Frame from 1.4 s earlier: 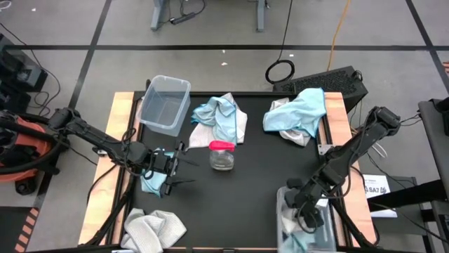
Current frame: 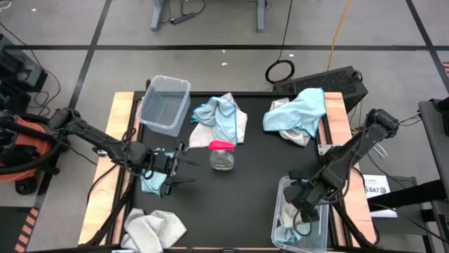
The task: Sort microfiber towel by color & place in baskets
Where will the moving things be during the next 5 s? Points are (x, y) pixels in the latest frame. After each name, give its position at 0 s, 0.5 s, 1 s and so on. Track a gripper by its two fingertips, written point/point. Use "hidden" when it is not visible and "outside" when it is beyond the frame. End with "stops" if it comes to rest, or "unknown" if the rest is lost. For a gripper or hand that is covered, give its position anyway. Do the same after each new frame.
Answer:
robot's left gripper: (199, 167)/(195, 181) (201, 169)/(197, 183) (199, 173)/(195, 186) (187, 180)/(183, 192) (170, 194)/(165, 206) (159, 212)/(154, 223) (158, 217)/(153, 231) (162, 219)/(159, 226) (161, 223)/(160, 224) (161, 223)/(160, 225) (164, 219)/(159, 233)
robot's right gripper: (294, 205)/(291, 197) (292, 200)/(290, 192) (291, 196)/(289, 187) (290, 190)/(289, 181) (287, 185)/(286, 167) (286, 186)/(285, 168) (284, 188)/(283, 170) (285, 189)/(283, 170) (284, 189)/(283, 170) (297, 203)/(296, 187) (294, 215)/(295, 199)

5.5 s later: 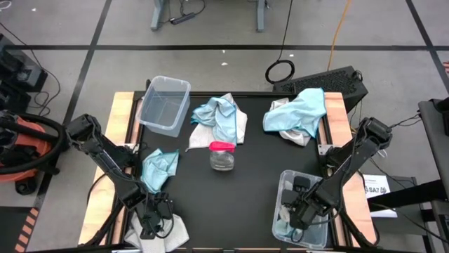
white microfiber towel: (293, 203) (292, 202) (286, 195) (281, 187) (266, 178) (258, 177) (260, 176) (230, 134) (182, 87) (172, 92) (167, 99)
robot's left gripper: (168, 218)/(163, 232) (168, 219)/(163, 232) (189, 215)/(182, 230) (226, 182)/(222, 198) (242, 159)/(241, 184) (262, 152)/(261, 179) (262, 168)/(261, 171) (226, 118)/(227, 121) (176, 77)/(177, 79) (160, 76)/(162, 77) (163, 88)/(164, 89)
robot's right gripper: (290, 212)/(291, 198) (289, 204)/(289, 203) (292, 195)/(292, 195) (287, 180)/(287, 180) (273, 171)/(273, 171) (258, 172)/(258, 172) (259, 168)/(259, 164) (273, 160)/(274, 140) (278, 161)/(280, 141) (279, 164)/(280, 143) (282, 172)/(283, 152)

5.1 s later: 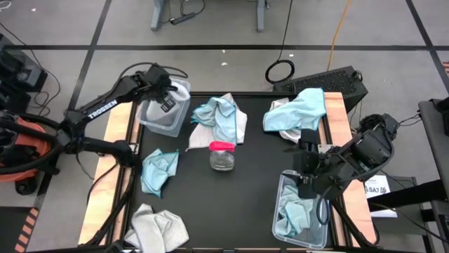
white microfiber towel: (167, 100) (167, 105) (167, 109) stops
robot's left gripper: (162, 91)/(163, 92) (158, 98)/(162, 103) (153, 93)/(160, 101) (162, 108)/(166, 117) (159, 141)/(161, 151) (164, 166)/(163, 178) (165, 193)/(162, 205) (160, 214)/(157, 226) (159, 223)/(154, 235) (165, 219)/(157, 238) (163, 227)/(160, 231)

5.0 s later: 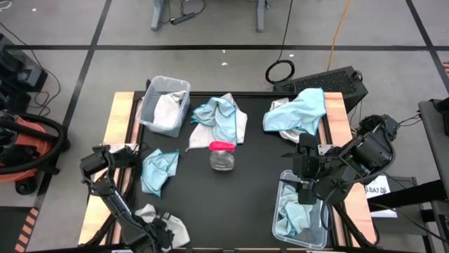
white waffle microfiber towel: (159, 228) (170, 223) (180, 200) (190, 177) (187, 145) (177, 115) (175, 103) (170, 91) (167, 92) (168, 98) (168, 100)
robot's left gripper: (163, 227)/(160, 231) (169, 224)/(169, 225) (182, 210)/(182, 211) (189, 180)/(189, 181) (183, 139)/(184, 140) (173, 111)/(173, 112) (172, 97)/(173, 98) (166, 84)/(166, 85) (161, 84)/(161, 84) (164, 93)/(164, 94) (161, 101)/(163, 103)
robot's right gripper: (280, 179)/(281, 158) (280, 179)/(281, 158) (280, 179)/(281, 158) (280, 179)/(281, 158) (278, 180)/(279, 159) (278, 180)/(280, 159) (277, 179)/(279, 158) (275, 182)/(278, 161) (274, 184)/(277, 164) (275, 186)/(277, 167) (276, 189)/(278, 169)

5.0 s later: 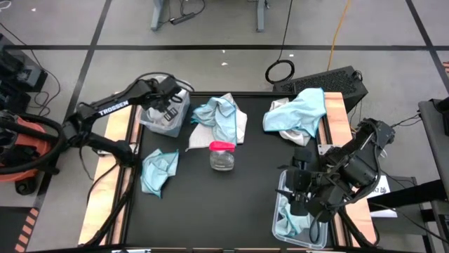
light blue microfiber towel: (158, 171) (158, 171) (158, 171) (158, 171) (158, 171) (158, 171) (159, 169) (161, 169) (170, 166) (182, 162) (188, 171)
robot's left gripper: (161, 101)/(163, 103) (158, 102)/(163, 107) (155, 95)/(163, 104) (155, 132)/(158, 143) (159, 156)/(160, 168) (158, 167)/(158, 179) (164, 165)/(164, 175) (165, 172)/(165, 175) (171, 168)/(171, 169) (179, 164)/(179, 164) (185, 174)/(185, 174)
robot's right gripper: (276, 189)/(278, 169) (276, 189)/(277, 169) (276, 189)/(277, 169) (276, 189)/(277, 169) (276, 189)/(277, 169) (276, 190)/(277, 170) (276, 190)/(277, 170) (275, 190)/(277, 169) (272, 194)/(272, 173) (260, 205)/(259, 183) (236, 211)/(235, 190)

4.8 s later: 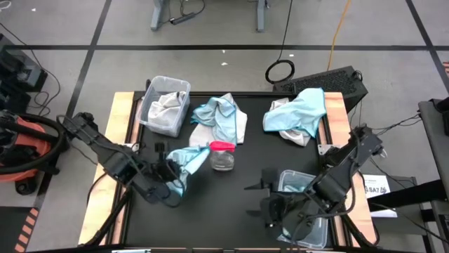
light blue microfiber towel: (186, 166) (191, 179) (194, 182) (197, 186) (202, 188) (215, 188) (241, 194) (270, 202) (289, 207) (291, 207) (292, 208)
robot's left gripper: (182, 168)/(182, 169) (187, 178)/(187, 179) (196, 187)/(196, 188) (204, 184)/(204, 185) (205, 182)/(203, 188) (203, 174)/(199, 191) (198, 173)/(196, 190) (195, 173)/(192, 190) (195, 174)/(192, 190) (196, 175)/(193, 191) (199, 178)/(196, 194)
robot's right gripper: (247, 210)/(245, 189) (224, 204)/(223, 183) (210, 193)/(211, 172) (201, 192)/(201, 171) (202, 181)/(203, 178) (215, 181)/(215, 180) (242, 182)/(242, 181) (270, 190)/(270, 190) (295, 198)/(295, 198) (301, 203)/(301, 203) (296, 207)/(296, 207)

